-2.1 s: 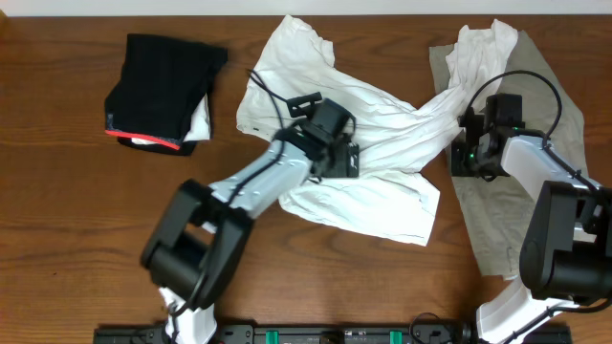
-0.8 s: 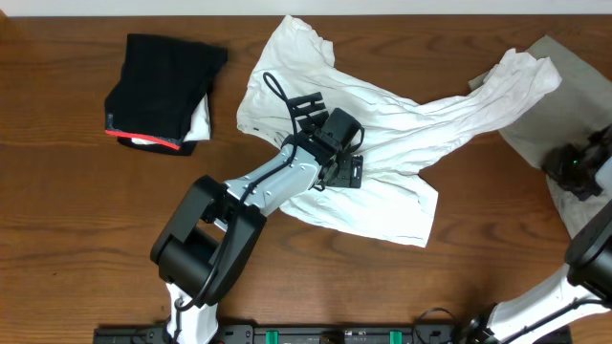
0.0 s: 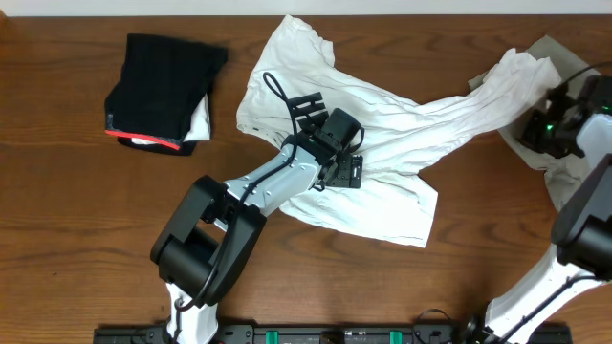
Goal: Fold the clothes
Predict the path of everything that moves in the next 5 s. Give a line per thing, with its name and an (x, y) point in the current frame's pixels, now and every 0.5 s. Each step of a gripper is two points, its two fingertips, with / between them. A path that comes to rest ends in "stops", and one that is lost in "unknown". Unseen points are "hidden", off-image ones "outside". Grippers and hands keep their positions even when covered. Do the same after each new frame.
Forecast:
grey-beige garment: (576, 136) (581, 141) (602, 143) stops
robot's left gripper: (313, 170)/(354, 174) (312, 171)/(353, 175) (309, 172)/(350, 177) (310, 163)/(351, 168) (293, 168)/(338, 173) (344, 219)/(382, 242) (366, 215)/(397, 244) (384, 223)/(408, 257) (395, 225)/(416, 264) (402, 229)/(419, 260) (408, 244)/(408, 245)
robot's right gripper: (513, 136)/(513, 136) (520, 121)/(520, 121) (576, 115)/(576, 115) (588, 100)/(605, 107) (544, 61)/(586, 79) (518, 96)/(561, 120) (519, 106)/(564, 131) (513, 114)/(556, 138) stops

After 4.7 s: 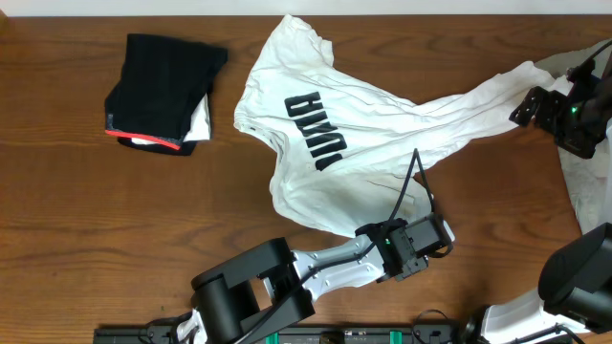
robot's left gripper: (406, 236)/(415, 255) (392, 243)/(392, 243) (374, 222)/(374, 223) (341, 197)/(342, 198) (338, 198)/(339, 199) (334, 200)/(335, 201) (323, 193)/(324, 194) (323, 193)/(324, 194) stops
robot's right gripper: (512, 117)/(554, 140) (511, 118)/(554, 141) (506, 129)/(548, 152) (486, 141)/(522, 164) (470, 149)/(496, 175) (490, 141)/(504, 159) (507, 136)/(523, 158) (535, 146)/(549, 167) (550, 144)/(560, 163) (545, 150)/(554, 168) (547, 149)/(553, 163)

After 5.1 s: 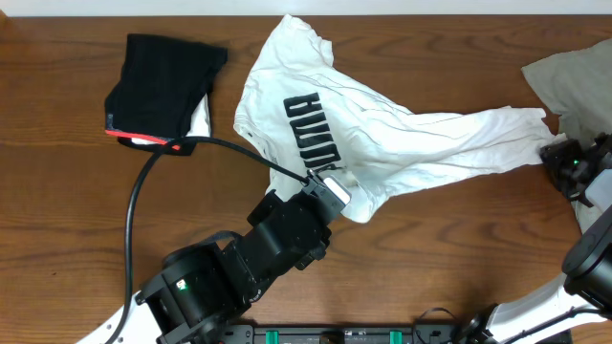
white t-shirt: (356, 134) (356, 134) (356, 134) (355, 136) (354, 139) (349, 182) (330, 220) (367, 199) (381, 139) (378, 51) (371, 33)
robot's left gripper: (319, 197)/(320, 198) (319, 196)/(320, 198) (318, 196)/(319, 197) (295, 175)/(296, 176) (221, 142)/(223, 142) (112, 145)/(114, 146) (97, 161)/(98, 161) (170, 109)/(172, 109) outside outside outside
robot's right gripper: (546, 148)/(553, 164) (553, 152)/(553, 152) (554, 142)/(554, 142) (578, 135)/(578, 135) (604, 128)/(604, 128) outside outside outside outside outside outside

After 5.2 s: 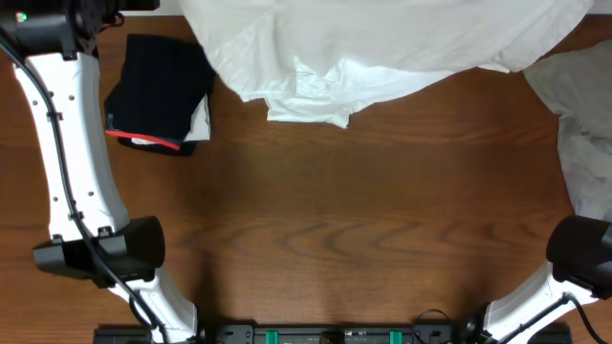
white t-shirt: (368, 33) (349, 43) (309, 213) (329, 201) (351, 174) (361, 137) (361, 128) (299, 149) (315, 225) (349, 315) (363, 247)
robot's left gripper: outside outside outside (6, 144)/(9, 145) (109, 6)/(110, 6) outside outside (73, 60)/(75, 60) outside outside outside
robot's right gripper: outside outside outside outside outside (603, 36)/(603, 36) (568, 37)/(568, 37) outside outside outside outside

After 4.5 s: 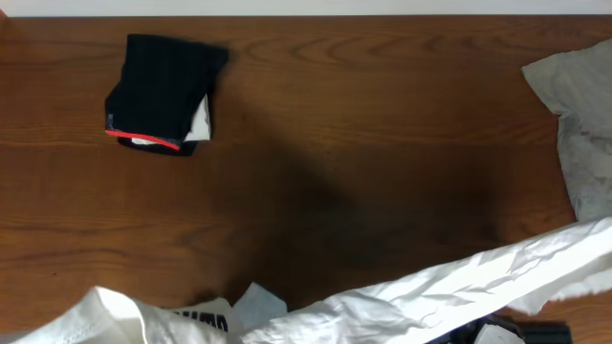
white t-shirt: (349, 315) (363, 247) (376, 179) (385, 125) (372, 131) (369, 137) stops
robot's left gripper: outside outside outside outside outside outside outside (158, 63)/(221, 55) (213, 116)/(223, 115) (235, 134)/(236, 134) (241, 134)/(242, 134)
robot's right gripper: outside outside outside outside (509, 23)/(509, 23) (465, 33)/(500, 48) (504, 7)/(550, 27) (532, 50)/(588, 76) (508, 90)/(560, 115) (495, 115)/(545, 139) (495, 115)/(545, 139)

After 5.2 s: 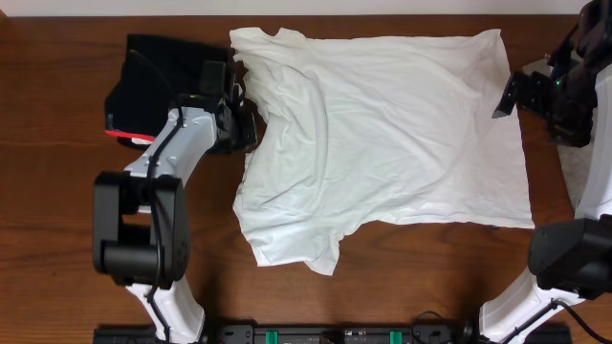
robot's left gripper: (244, 139)/(244, 139) (254, 141)/(255, 141) (256, 141)/(258, 140) (256, 141)/(265, 140) (256, 140)/(272, 137) (239, 134)/(254, 130) (252, 136)/(265, 133) (253, 136)/(273, 131) (261, 137)/(282, 133) (254, 138)/(276, 135) (236, 141)/(259, 139)

